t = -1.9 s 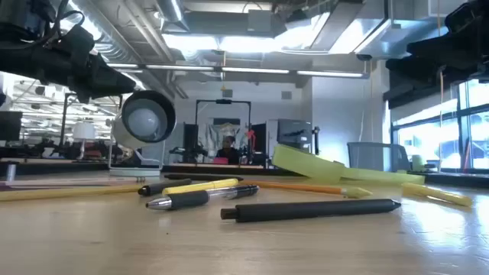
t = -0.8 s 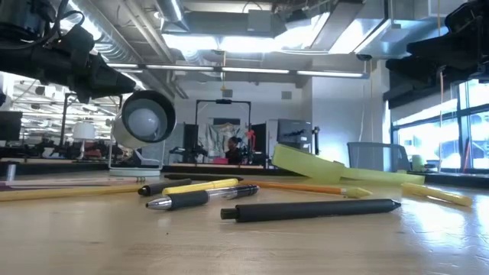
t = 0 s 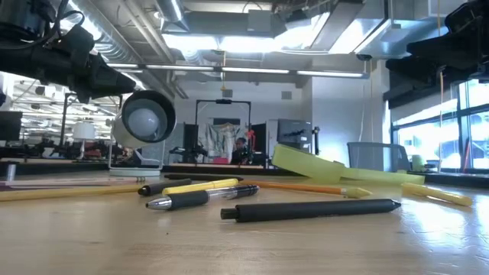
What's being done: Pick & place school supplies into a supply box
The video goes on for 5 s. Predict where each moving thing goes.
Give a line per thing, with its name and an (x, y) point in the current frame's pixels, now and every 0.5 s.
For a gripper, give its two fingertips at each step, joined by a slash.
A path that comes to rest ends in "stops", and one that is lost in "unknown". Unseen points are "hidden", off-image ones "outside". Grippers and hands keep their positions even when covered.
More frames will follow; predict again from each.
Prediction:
yellow pen: (436, 194) (436, 194) (436, 194) (436, 194) (436, 194) (436, 194) (436, 194) (402, 167) (359, 133) (333, 112) hidden
robot's right gripper: (406, 49)/(386, 64) (406, 49)/(386, 64) (405, 43)/(387, 68) (406, 33)/(389, 59) (403, 103)/(415, 122) (402, 171)/(429, 175) (404, 192)/(423, 193) (413, 192)/(419, 192) (367, 149)/(371, 150) (301, 106)/(304, 107) (293, 152)/(296, 152)

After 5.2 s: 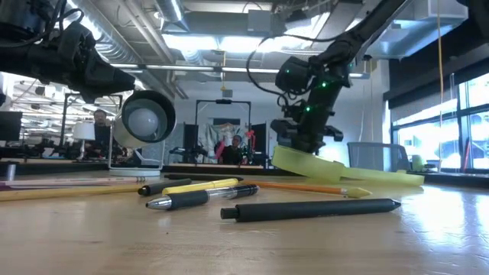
light blue pen: hidden hidden hidden hidden hidden hidden hidden (472, 203) (457, 201) (403, 139) (341, 123)
robot's right gripper: (295, 163)/(298, 163) (293, 164)/(301, 164) (305, 110)/(310, 113) outside/(475, 109) outside outside outside outside outside (472, 157)/(469, 158) (335, 119)/(337, 119)

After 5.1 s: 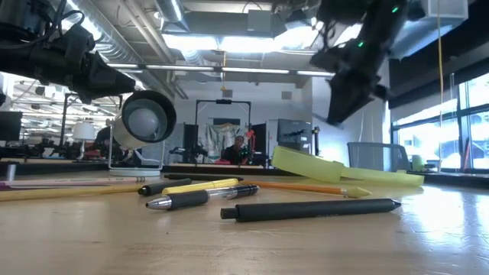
light blue pen: (329, 122) (309, 151) hidden hidden hidden hidden hidden hidden hidden hidden hidden
orange pencil with yellow eraser cap: (307, 188) (307, 188) (307, 188) (307, 188) (307, 188) (307, 188) (307, 188) (307, 188) (307, 188) (309, 186) (326, 125)
robot's right gripper: (331, 125)/(332, 125) (304, 154)/(306, 155) (311, 178)/(313, 178) (305, 159)/(314, 160) (281, 109)/(287, 115) (315, 133)/(322, 138) (342, 158)/(346, 163) (354, 192)/(360, 192) (360, 204)/(361, 203) (363, 188)/(363, 188) (361, 117)/(362, 117)

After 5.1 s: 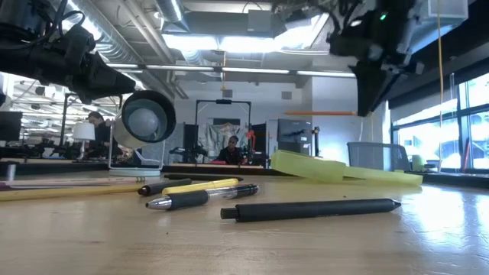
orange pencil with yellow eraser cap: (329, 113) (314, 144) hidden hidden hidden hidden hidden hidden hidden hidden hidden
robot's left gripper: (134, 90)/(135, 86) (134, 90)/(135, 86) (134, 90)/(135, 86) (134, 90)/(135, 86) (134, 90)/(135, 85) (135, 61)/(131, 55) (163, 81)/(159, 77) (204, 118)/(201, 117) (206, 160)/(204, 162) (201, 182)/(198, 184) (199, 184)/(198, 184)
robot's right gripper: (363, 115)/(364, 115) (341, 143)/(342, 143) (330, 164)/(332, 163) (328, 163)/(333, 162) (303, 141)/(309, 141) (321, 125)/(322, 121) (312, 101)/(312, 105) (313, 105)/(313, 109) (315, 109)/(315, 113) stops

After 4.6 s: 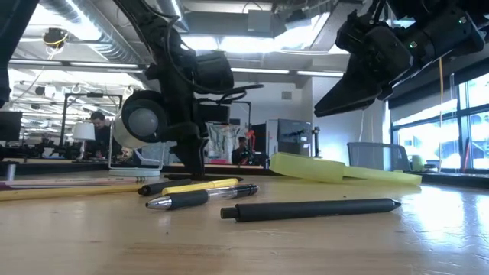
black pen: (203, 177) (203, 177) (208, 172) (224, 161) (235, 148) (244, 136) (250, 127) (251, 124) (252, 122) (256, 124) (280, 135)
robot's left gripper: (200, 182)/(198, 184) (199, 184)/(198, 184) (207, 174)/(207, 174) (224, 163)/(224, 163) (235, 152)/(234, 153) (243, 139)/(242, 140) (249, 124)/(249, 125) (251, 122)/(250, 123) (252, 121)/(251, 122) (251, 118)/(250, 122) (238, 89)/(238, 97)
robot's right gripper: (316, 110)/(316, 114) (317, 112)/(316, 115) (317, 112)/(316, 115) (317, 112)/(316, 115) (309, 103)/(311, 110) (296, 86)/(296, 90) (272, 114)/(274, 109) (272, 122)/(273, 115) (276, 125)/(276, 123) (276, 124)/(276, 123) (303, 134)/(303, 133)

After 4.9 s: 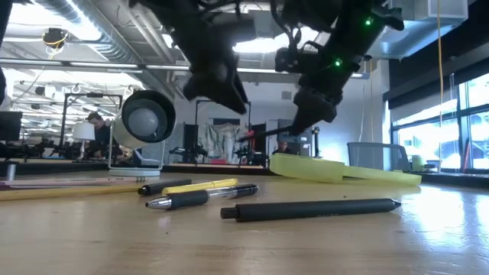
black pen: (274, 132) (306, 147) hidden hidden hidden hidden hidden hidden hidden hidden hidden
pink pencil: (76, 181) (76, 181) (76, 181) (76, 181) (76, 181) (76, 181) (76, 181) (76, 181) (87, 181) (100, 180) (136, 167)
robot's left gripper: (244, 99)/(242, 108) (216, 68)/(216, 66) (202, 75)/(201, 71) (202, 90)/(201, 87) (199, 120)/(201, 116) (177, 138)/(178, 137) (131, 155)/(134, 155) (106, 180)/(110, 182) (112, 186)/(113, 187) (149, 184)/(149, 184) (171, 170)/(171, 170)
robot's right gripper: (293, 133)/(294, 132) (318, 148)/(320, 147) (310, 155)/(312, 155) (309, 159)/(313, 158) (310, 150)/(315, 148) (335, 129)/(337, 129) (346, 142)/(349, 142) (342, 140)/(345, 140) (338, 138)/(339, 139) (315, 119)/(313, 122) (317, 123)/(315, 126)

